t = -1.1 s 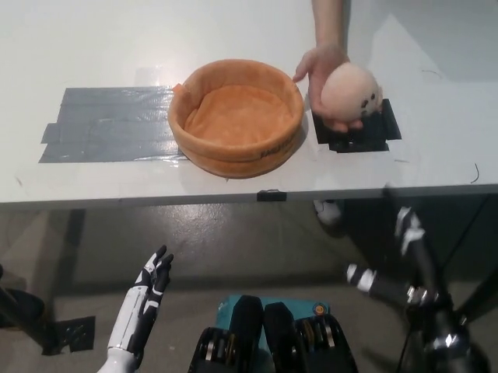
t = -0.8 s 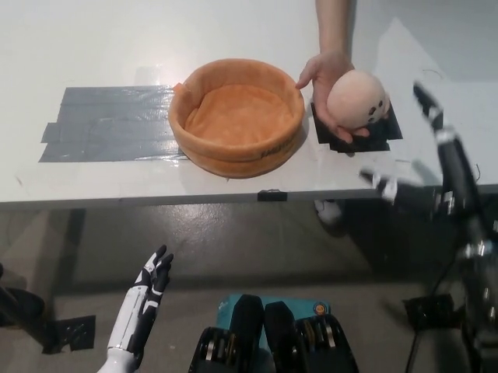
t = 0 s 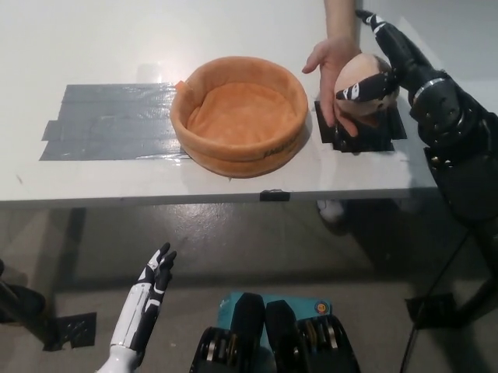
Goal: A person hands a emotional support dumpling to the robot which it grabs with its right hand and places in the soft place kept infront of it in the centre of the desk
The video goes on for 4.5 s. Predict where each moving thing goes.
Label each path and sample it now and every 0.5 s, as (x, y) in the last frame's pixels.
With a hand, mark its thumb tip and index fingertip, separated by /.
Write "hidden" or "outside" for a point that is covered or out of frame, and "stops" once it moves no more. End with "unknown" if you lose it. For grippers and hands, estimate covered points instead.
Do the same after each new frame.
pale pink plush dumpling: (366, 85) (360, 96) (355, 71) (317, 8) (233, 53) (238, 103) (244, 114) stops
left white robot hand: (174, 254)/(168, 244) (169, 268)/(169, 241) (169, 265)/(169, 239) (169, 263)/(170, 235) (171, 262)/(171, 234) (180, 260)/(175, 229) (182, 258)/(178, 227) stops
right black robot hand: (337, 96)/(357, 12) (339, 128)/(352, 58) (333, 80)/(354, 47) (291, 17)/(312, 0) (212, 67)/(225, 24) (206, 113)/(219, 53) (213, 88)/(249, 26) (250, 81)/(313, 30) (327, 244)/(368, 165) (335, 292)/(369, 219)
human hand: (304, 72)/(331, 125) (302, 73)/(316, 132) (300, 68)/(314, 128) outside outside outside outside outside outside outside

